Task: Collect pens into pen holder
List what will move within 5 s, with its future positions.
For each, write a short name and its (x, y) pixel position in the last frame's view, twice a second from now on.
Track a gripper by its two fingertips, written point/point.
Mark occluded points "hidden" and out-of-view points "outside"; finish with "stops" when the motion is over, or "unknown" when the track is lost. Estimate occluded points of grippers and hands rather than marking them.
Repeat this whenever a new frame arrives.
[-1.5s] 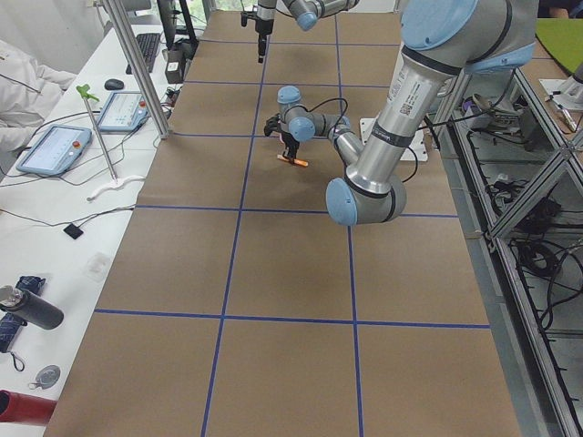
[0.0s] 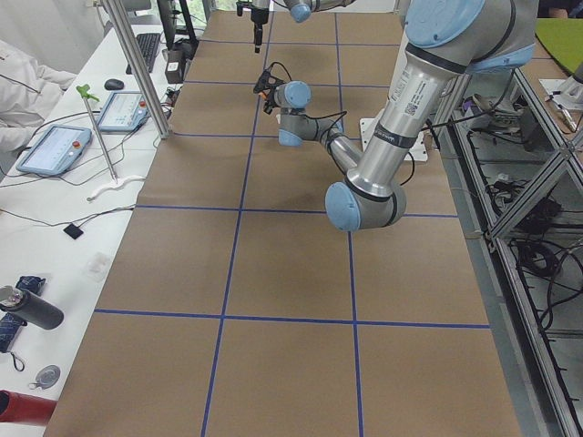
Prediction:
orange pen: (266, 95) (273, 104) (280, 113) (287, 122) hidden hidden (289, 127) stops
robot's left gripper: (267, 101)/(269, 97) (271, 106)/(274, 102) (276, 108)/(279, 105) (279, 109)/(283, 105) (276, 116)/(289, 99) (257, 147)/(269, 129) (235, 178)/(246, 156) (212, 226)/(230, 204) (200, 270)/(221, 246) (216, 321)/(235, 291) (243, 336)/(249, 302)
robot's right gripper: (257, 54)/(256, 45) (257, 52)/(256, 44) (257, 52)/(256, 44) (256, 51)/(255, 43) (253, 47)/(252, 39) (250, 34)/(248, 26) (259, 21)/(257, 13) (269, 11)/(268, 3) stops

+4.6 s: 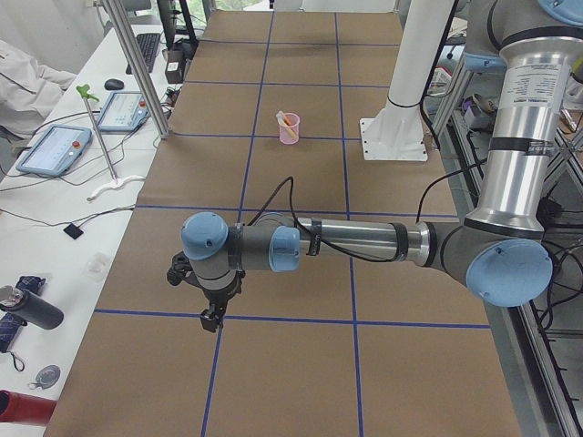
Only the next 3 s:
robot's left gripper: (220, 325)/(237, 293) (244, 337)/(250, 302) (246, 338)/(250, 303) (245, 337)/(250, 303) (249, 336)/(254, 302) (252, 336)/(257, 302) (254, 337)/(258, 302)

